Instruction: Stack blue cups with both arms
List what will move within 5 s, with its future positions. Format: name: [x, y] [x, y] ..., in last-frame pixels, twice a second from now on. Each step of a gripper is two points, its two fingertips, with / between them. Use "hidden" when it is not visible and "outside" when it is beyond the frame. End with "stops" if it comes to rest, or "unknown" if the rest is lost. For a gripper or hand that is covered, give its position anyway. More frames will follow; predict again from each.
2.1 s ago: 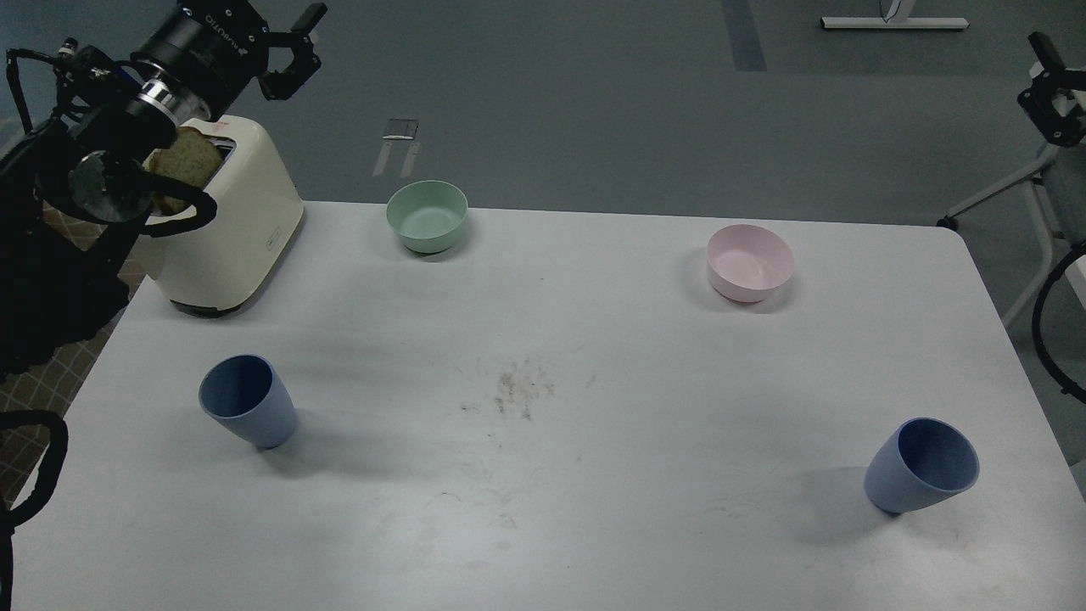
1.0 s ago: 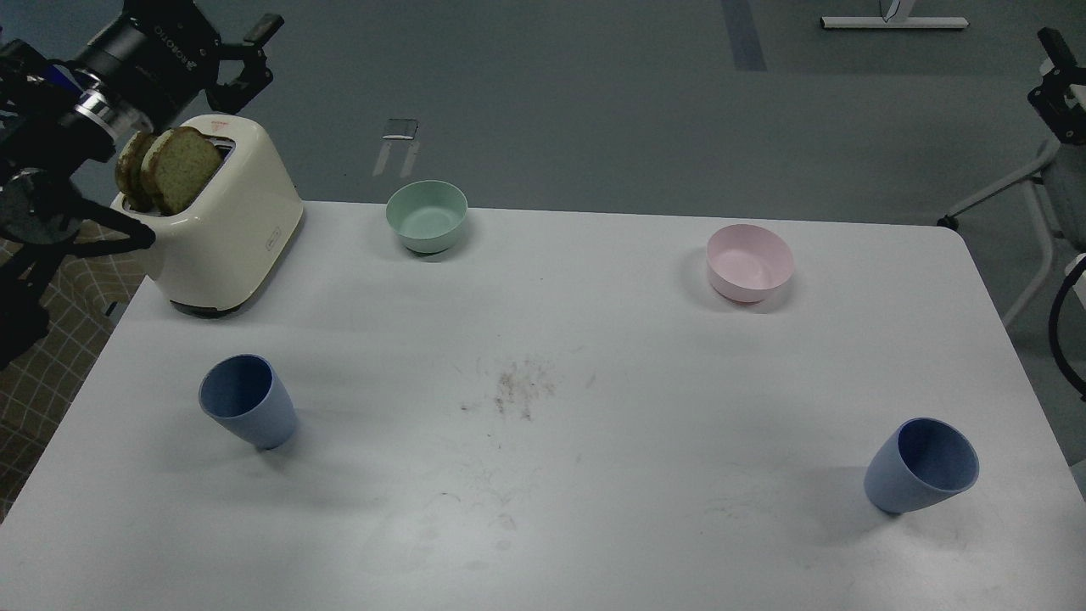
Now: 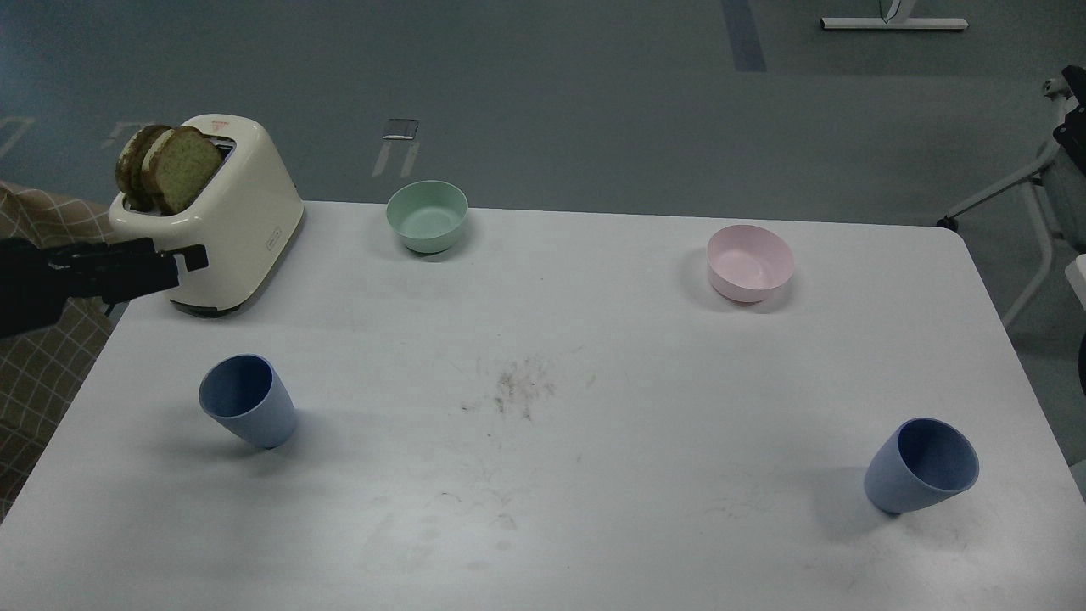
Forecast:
blue cup: [249, 402] [249, 402] [249, 402] [255, 384] [317, 300] [503, 336] [551, 351] [562, 355] stops
robot's left gripper: [208, 263]/[160, 255] [230, 359]/[194, 340] [225, 368]/[221, 367] [221, 362]/[221, 362] [308, 262]/[308, 262] [494, 300]/[494, 300] [562, 320]/[562, 320] [566, 339]/[550, 309] [573, 289]/[538, 246] outside/[427, 25] outside
robot's right gripper: outside/[1083, 59] outside/[1084, 59] outside outside outside outside outside outside outside outside [974, 302]/[1037, 304]

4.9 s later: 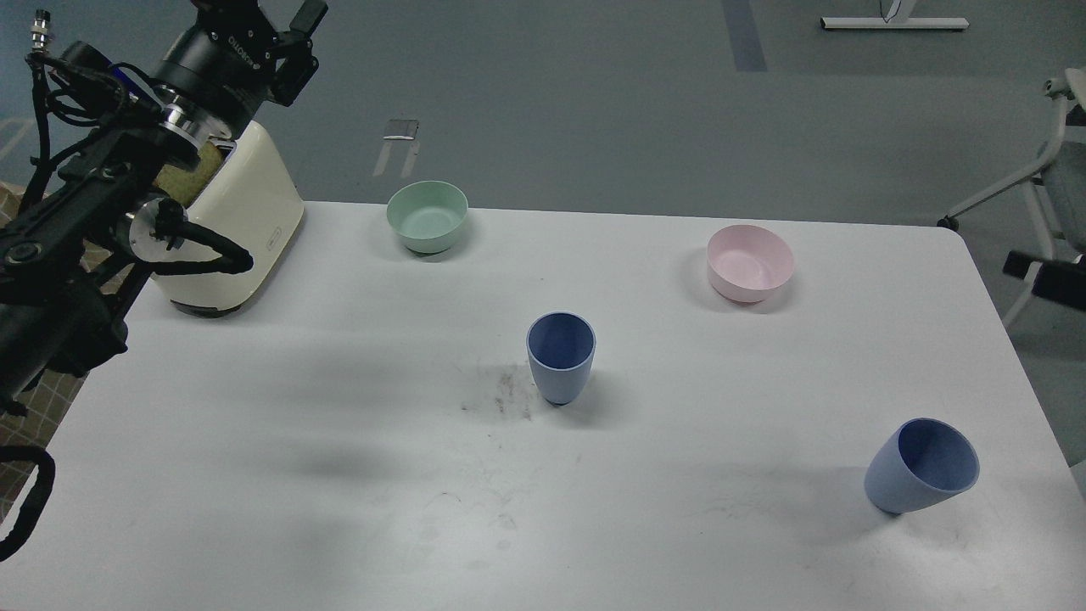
blue cup: [921, 465] [921, 465] [921, 465] [921, 456] [907, 312] [721, 173] [593, 259] [572, 291] [568, 310] [559, 327] [558, 326]
robot's left gripper: outside outside outside/[324, 2] outside/[324, 15] outside/[322, 14] outside/[321, 13] outside/[332, 32] outside/[335, 33] stops
robot's right gripper: [1004, 267]/[1067, 272] [930, 400]/[993, 395] [928, 431]/[977, 426] [943, 440]/[943, 440] [953, 301]/[953, 301] [737, 154]/[737, 154] [609, 237]/[609, 237] [589, 267]/[589, 267] [588, 285]/[588, 285] [571, 302]/[597, 284] [563, 251]/[621, 217]

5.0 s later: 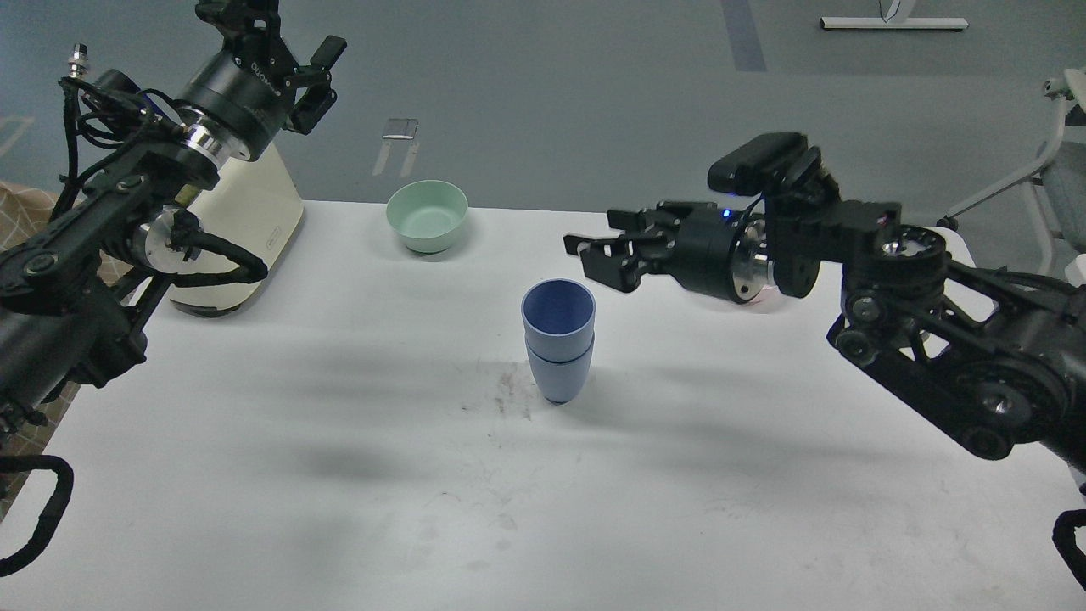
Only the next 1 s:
robot's left gripper: outside/[342, 34] outside/[320, 6] outside/[313, 19]
robot's right gripper: [565, 239]/[624, 207] outside outside/[980, 1]

